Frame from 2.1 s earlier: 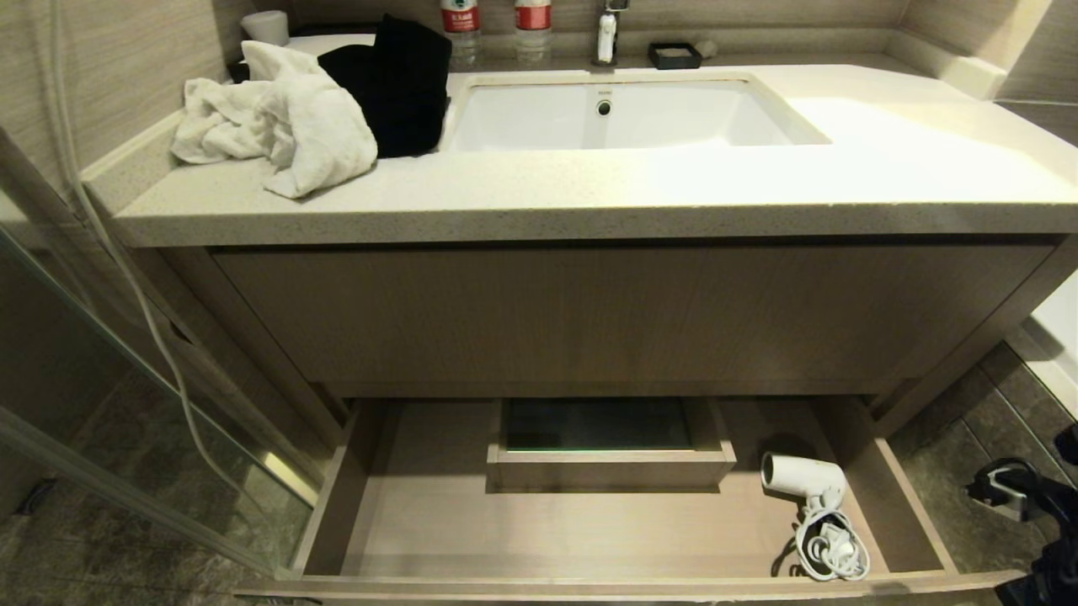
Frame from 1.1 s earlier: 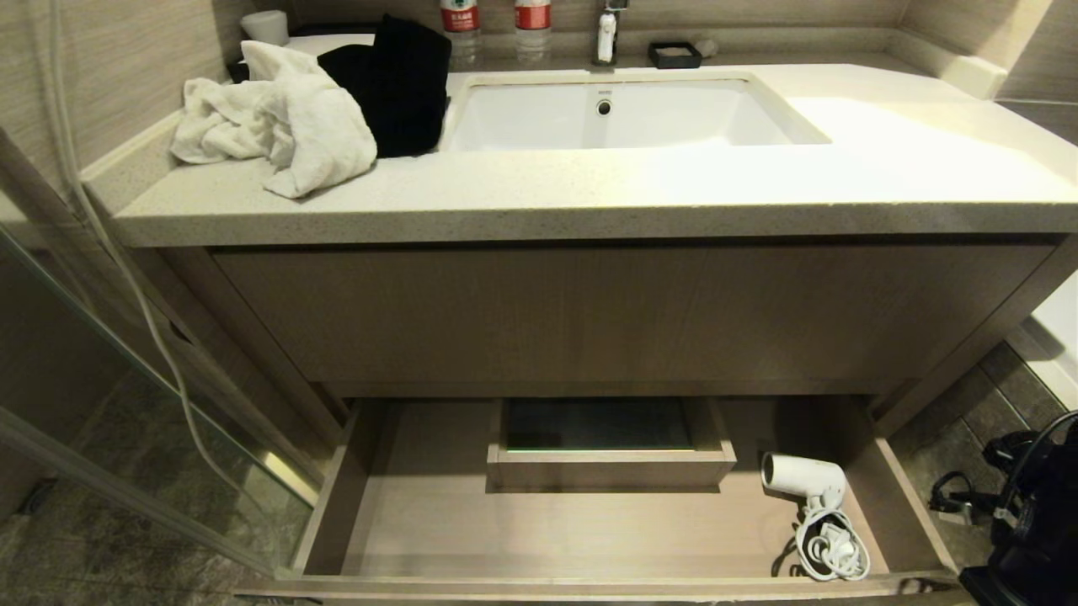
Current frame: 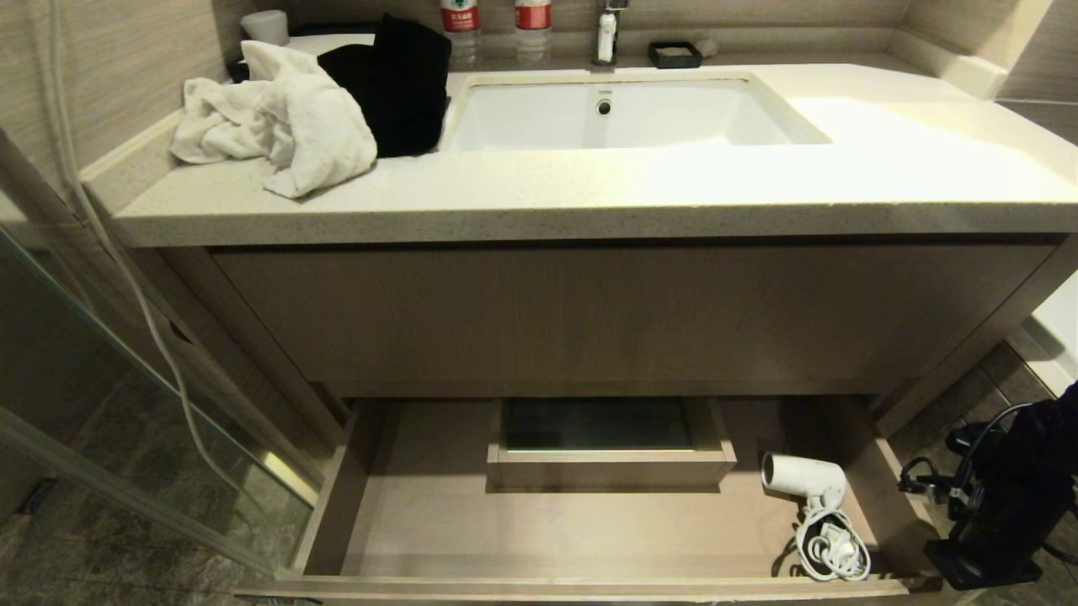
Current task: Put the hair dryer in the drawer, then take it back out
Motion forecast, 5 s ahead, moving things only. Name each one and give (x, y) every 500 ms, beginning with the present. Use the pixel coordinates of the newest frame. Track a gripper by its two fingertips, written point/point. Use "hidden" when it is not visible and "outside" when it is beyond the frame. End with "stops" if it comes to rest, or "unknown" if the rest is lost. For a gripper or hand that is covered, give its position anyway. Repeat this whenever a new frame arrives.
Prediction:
wooden drawer: (615, 497) (615, 484) (614, 456) (612, 427) (611, 402) stops
robot's right gripper: (953, 601)/(955, 601) (940, 563)/(942, 563) (917, 485)/(919, 485) (916, 462)/(918, 462) (912, 432)/(914, 432) (932, 370)/(935, 370) (978, 456)/(980, 456) (1065, 599)/(1068, 598) outside outside outside

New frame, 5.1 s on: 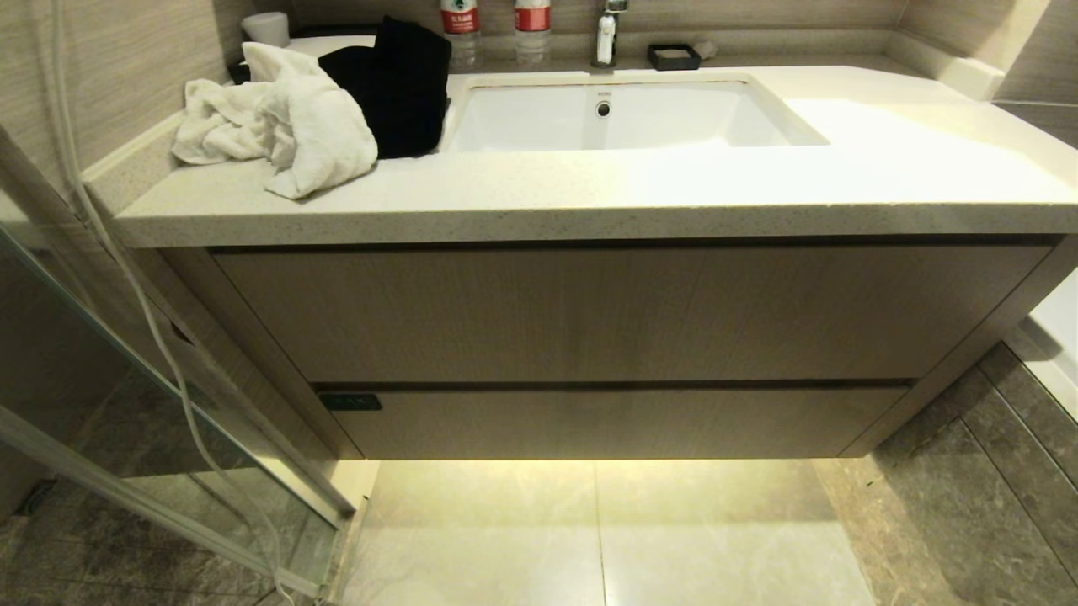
wooden drawer: (611, 399) (611, 399) (611, 396) (612, 389) (613, 382) (613, 377) (613, 377) (613, 377) (614, 370) (616, 351) (618, 344)

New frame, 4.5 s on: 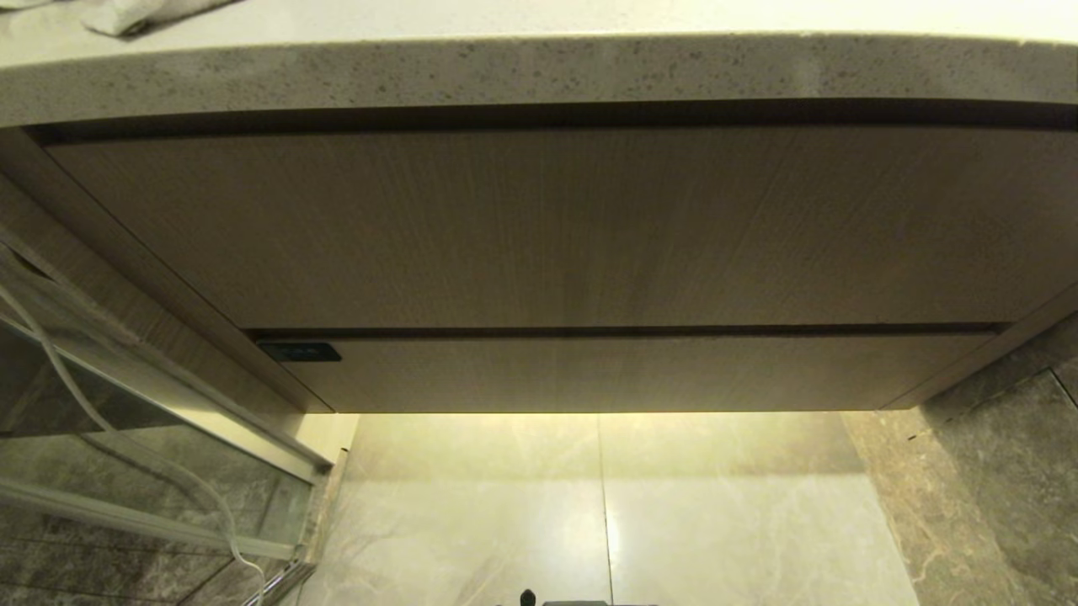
robot's right gripper: outside outside outside outside (936, 462)/(941, 458) (846, 458)/(867, 413) (830, 468)/(833, 389) (796, 460)/(794, 376) (771, 417)/(784, 338) (767, 416)/(783, 337) (760, 407)/(777, 330)

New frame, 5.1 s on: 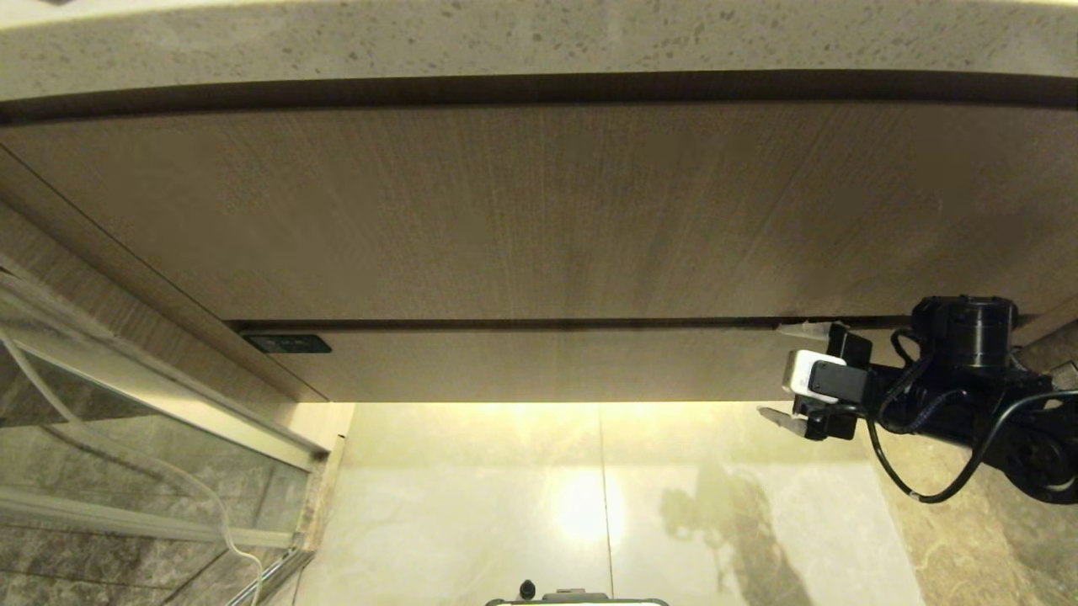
wooden drawer: (618, 343) (618, 343) (618, 343) (618, 343) (618, 343) (618, 345) (618, 350) (620, 373) (623, 401) (626, 424) (628, 449)
white hair dryer: hidden hidden hidden hidden hidden hidden hidden (835, 360) (841, 377) (854, 409) (869, 443)
robot's right gripper: (760, 409)/(776, 332) (755, 409)/(772, 334) (768, 419)/(787, 341) (767, 411)/(786, 333) (760, 405)/(780, 329) (754, 404)/(773, 330) (761, 440)/(773, 365) (770, 459)/(779, 383) (795, 495)/(798, 413) (855, 560)/(858, 474) (872, 563)/(880, 501)

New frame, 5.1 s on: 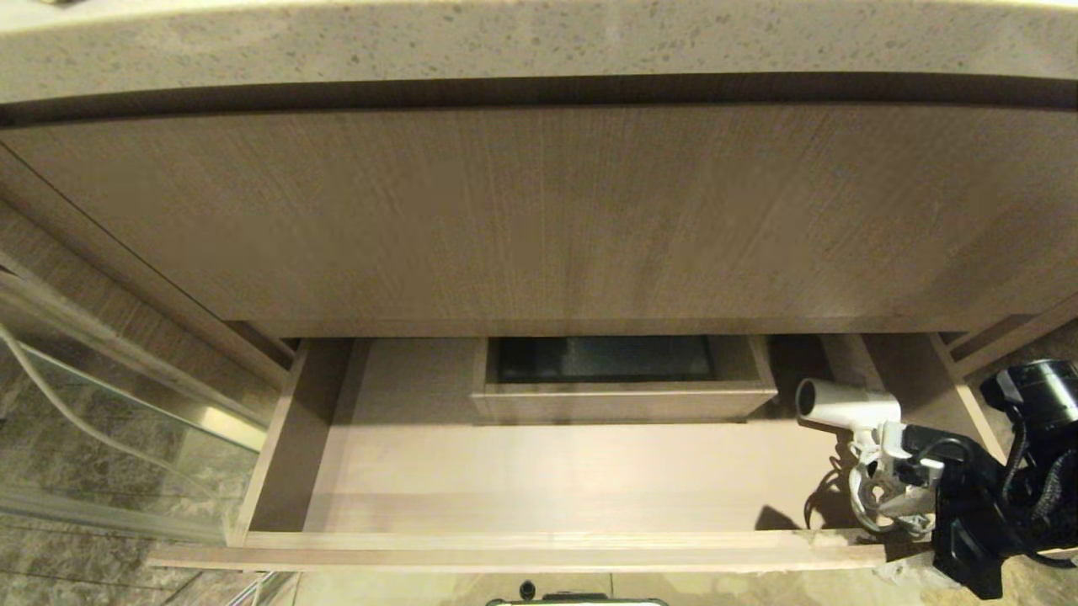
wooden drawer: (628, 453) (624, 421) (622, 397) (622, 401) (624, 415) (627, 439) (629, 462) (630, 473) stops
white hair dryer: (871, 448) (854, 407) (842, 377) (844, 381) (850, 396) (864, 430) (877, 461) (881, 473) stops
robot's right gripper: (873, 559)/(880, 502) (906, 496)/(907, 494) (929, 523)/(930, 521) (929, 491)/(930, 489) (940, 457)/(941, 456) (943, 465)/(944, 464) (936, 454)/(938, 453) (935, 476)/(946, 457) (915, 471)/(938, 433) (913, 481)/(941, 435) (911, 496)/(938, 448)

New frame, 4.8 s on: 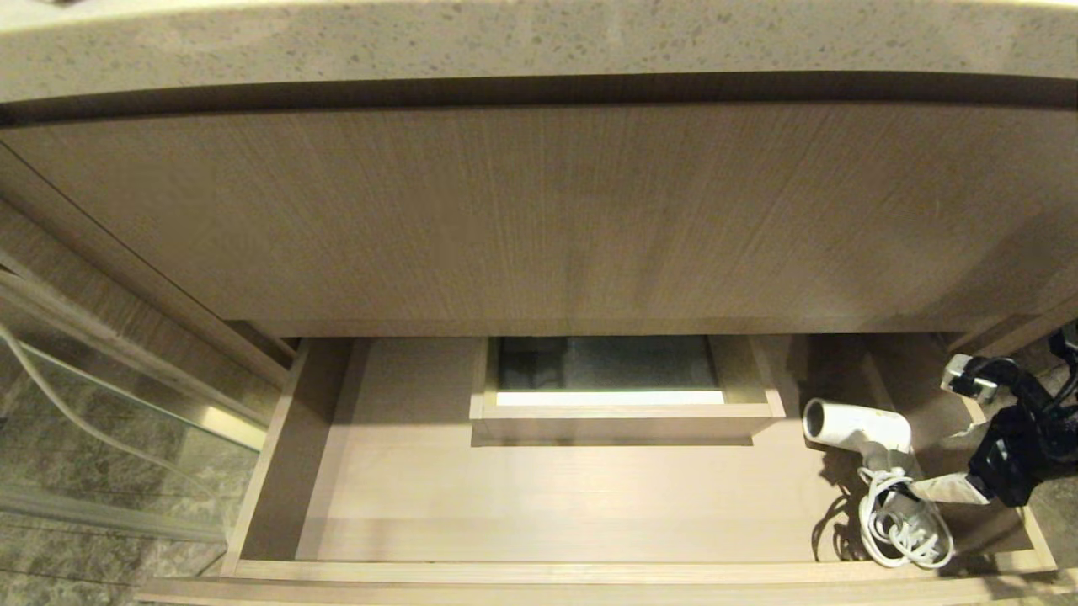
white hair dryer: (881, 473) (881, 473) (881, 473) (881, 473) (881, 473) (881, 473) (881, 473) (881, 472) (880, 467) (861, 457) (859, 456)
robot's right gripper: (910, 490)/(938, 443) (915, 498)/(942, 447) (930, 502)/(960, 445) (934, 513)/(964, 455) (942, 548)/(972, 494) (924, 559)/(960, 520) (911, 560)/(946, 527) (911, 552)/(951, 513) (895, 541)/(935, 503) (883, 521)/(928, 491) (868, 509)/(914, 483)

